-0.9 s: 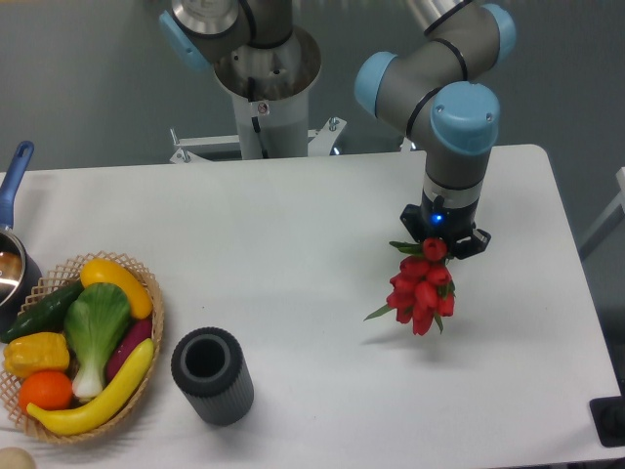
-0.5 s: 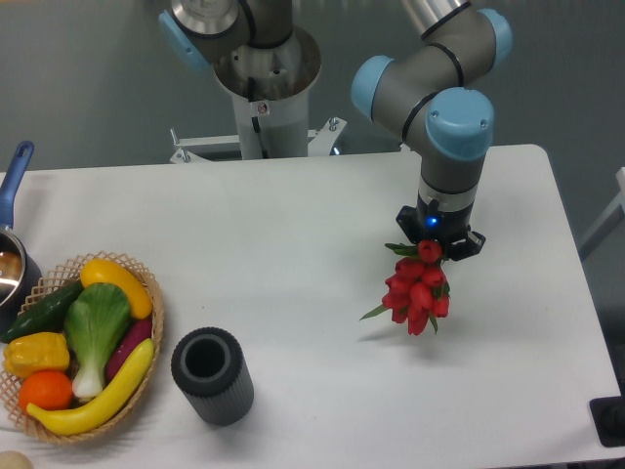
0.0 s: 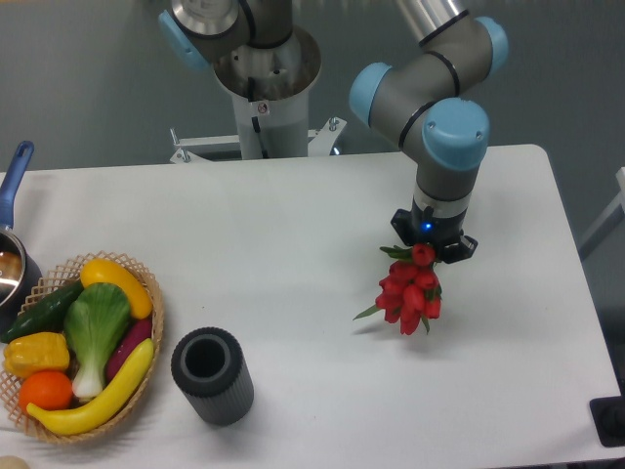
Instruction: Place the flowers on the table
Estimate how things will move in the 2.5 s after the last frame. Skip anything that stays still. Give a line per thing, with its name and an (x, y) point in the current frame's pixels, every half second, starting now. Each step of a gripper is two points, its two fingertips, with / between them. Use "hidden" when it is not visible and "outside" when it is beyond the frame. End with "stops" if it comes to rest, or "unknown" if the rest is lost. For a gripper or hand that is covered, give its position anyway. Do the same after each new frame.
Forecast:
red tulip bouquet: (411, 281) (409, 285) (434, 299) (451, 309) stops
gripper: (431, 262)/(428, 261) (427, 277)/(395, 261) (437, 277)/(390, 254) (448, 276)/(399, 253) (458, 278)/(408, 256) (463, 276)/(412, 255)

